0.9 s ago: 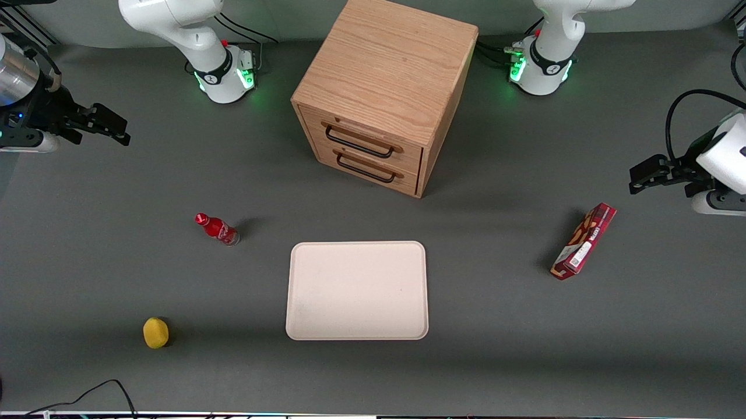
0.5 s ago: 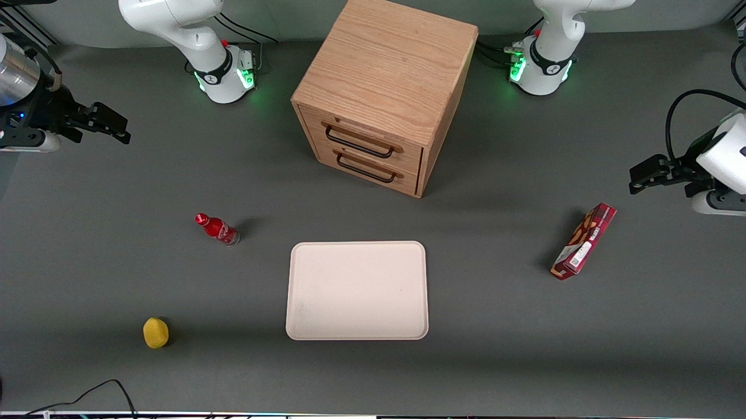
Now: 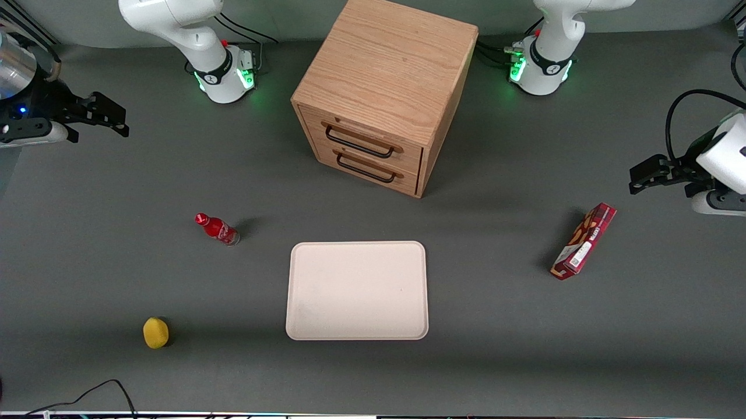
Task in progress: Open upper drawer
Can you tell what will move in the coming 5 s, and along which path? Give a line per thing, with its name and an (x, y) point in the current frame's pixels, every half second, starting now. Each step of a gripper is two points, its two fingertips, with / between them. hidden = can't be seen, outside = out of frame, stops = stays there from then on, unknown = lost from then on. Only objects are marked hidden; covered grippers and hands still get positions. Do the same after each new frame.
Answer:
wooden upper drawer with black handle: (377, 100) (377, 100) (377, 100) (377, 100) (377, 100) (376, 100) (371, 111) (366, 122) (355, 147) (344, 173) (342, 177)
left gripper: (127, 135)/(125, 113) (176, 120)/(173, 97) (277, 125)/(274, 109) (333, 142)/(333, 127) (356, 141)/(356, 127) (361, 147)/(362, 134) (354, 161)/(356, 148) (346, 175)/(349, 163) (328, 202)/(331, 189) (310, 228)/(313, 216) (268, 202)/(269, 186)

